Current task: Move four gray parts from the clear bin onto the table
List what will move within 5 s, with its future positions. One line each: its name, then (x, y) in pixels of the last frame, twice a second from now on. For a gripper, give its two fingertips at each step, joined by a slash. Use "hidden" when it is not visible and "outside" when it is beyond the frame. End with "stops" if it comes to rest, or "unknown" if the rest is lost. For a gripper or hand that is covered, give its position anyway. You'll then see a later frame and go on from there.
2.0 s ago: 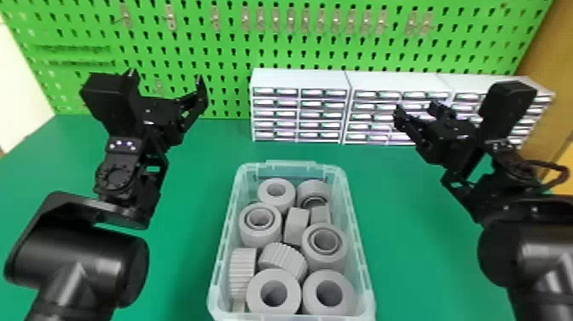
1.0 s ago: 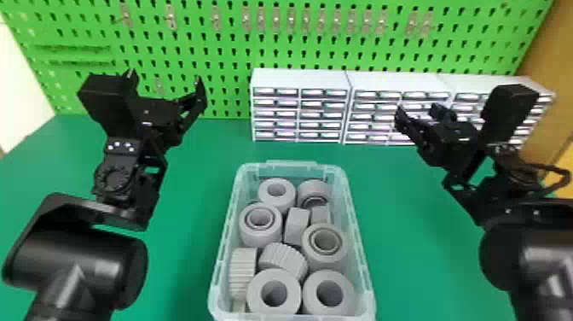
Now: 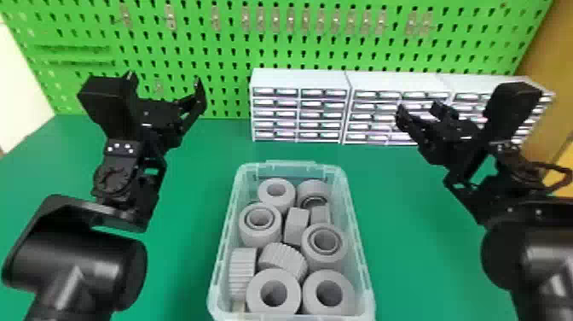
robot's left gripper: (142, 72)/(200, 79) (140, 73)/(199, 80) (144, 76)/(202, 84) (145, 85)/(203, 93) (143, 85)/(200, 92) (142, 84)/(200, 92) (144, 84)/(201, 91) (145, 84)/(201, 92) (145, 84)/(202, 92) (152, 85)/(208, 93) (155, 84)/(211, 92)
robot's right gripper: (401, 103)/(432, 101) (389, 103)/(419, 100) (360, 111)/(389, 107) (353, 134)/(379, 134) (319, 145)/(343, 140) (297, 166)/(319, 159) (289, 182)/(311, 173) (290, 187)/(311, 178) (292, 187)/(313, 178) (294, 187)/(315, 178) (290, 183)/(310, 174)

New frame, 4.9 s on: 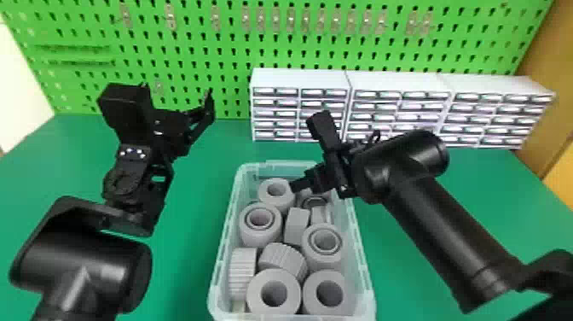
robot's right gripper: (290, 183)/(311, 174) (285, 182)/(305, 173) (282, 184)/(302, 174) (281, 183)/(301, 173) (285, 188)/(306, 178) (287, 190)/(306, 181) (286, 190)/(294, 186) (284, 188)/(288, 186) (280, 182)/(283, 180) (272, 174)/(273, 174) (268, 184)/(279, 178)

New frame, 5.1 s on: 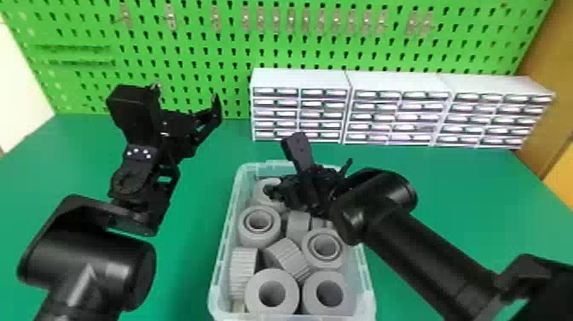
robot's left gripper: (164, 86)/(218, 95) (163, 87)/(217, 96) (161, 89)/(215, 97) (159, 90)/(213, 98) (154, 89)/(209, 97) (152, 88)/(207, 96) (152, 88)/(207, 96) stops
robot's right gripper: (267, 185)/(279, 178) (260, 181)/(279, 170) (255, 189)/(277, 177) (270, 202)/(293, 191) (281, 218)/(305, 206) (280, 221)/(304, 209) (282, 220)/(307, 208) (285, 216)/(309, 204) (276, 201)/(299, 188) (263, 203)/(284, 189) (260, 209)/(281, 195)

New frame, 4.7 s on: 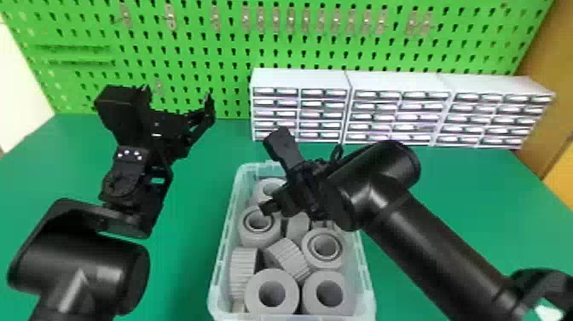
gray bearing ring: (260, 226) (260, 226) (260, 226) (260, 227) (261, 229) (262, 224) (264, 208) (266, 192) (288, 171) (347, 175) (390, 211)
robot's right gripper: (262, 203)/(283, 189) (258, 209)/(279, 195) (257, 212)/(277, 197) (256, 218)/(277, 203) (260, 221)/(280, 206) (265, 219)/(275, 211) (263, 214)/(271, 208) (263, 191)/(271, 185) (294, 159)/(303, 154) (359, 163)/(370, 161) (408, 204)/(420, 202)

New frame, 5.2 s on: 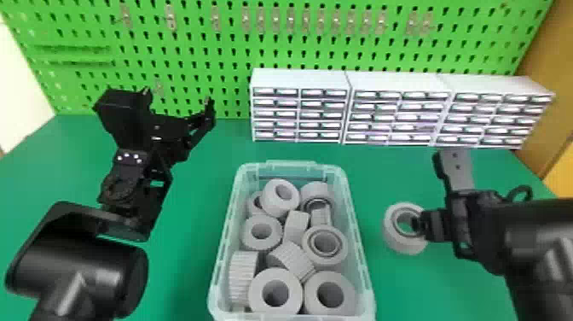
gray bearing ring: (406, 228) (408, 265) (408, 271) stops
robot's left gripper: (157, 90)/(212, 98) (162, 90)/(216, 99) (163, 90)/(216, 99) (163, 89)/(217, 99) (164, 90)/(217, 99) (164, 91)/(218, 100) (166, 92)/(219, 101) (171, 93)/(223, 103) (174, 93)/(226, 103) stops
robot's right gripper: (417, 221)/(429, 220) (418, 257)/(430, 257) (417, 264)/(429, 263) (412, 264)/(437, 263) (409, 264)/(441, 262) (406, 248)/(439, 246) (398, 210)/(431, 207) (375, 181)/(407, 175) (329, 165)/(358, 155) (291, 176)/(318, 168) (295, 192)/(321, 182)

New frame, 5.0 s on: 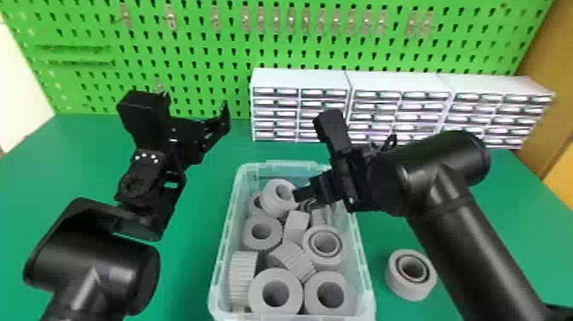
robot's right gripper: (295, 192)/(321, 182) (298, 202)/(324, 192) (298, 203)/(323, 193) (297, 202)/(322, 192) (283, 198)/(307, 189) (275, 196)/(297, 185) (270, 197)/(290, 187) (264, 202)/(284, 190) (267, 203)/(286, 192) (268, 208)/(287, 197) (262, 201)/(281, 189)

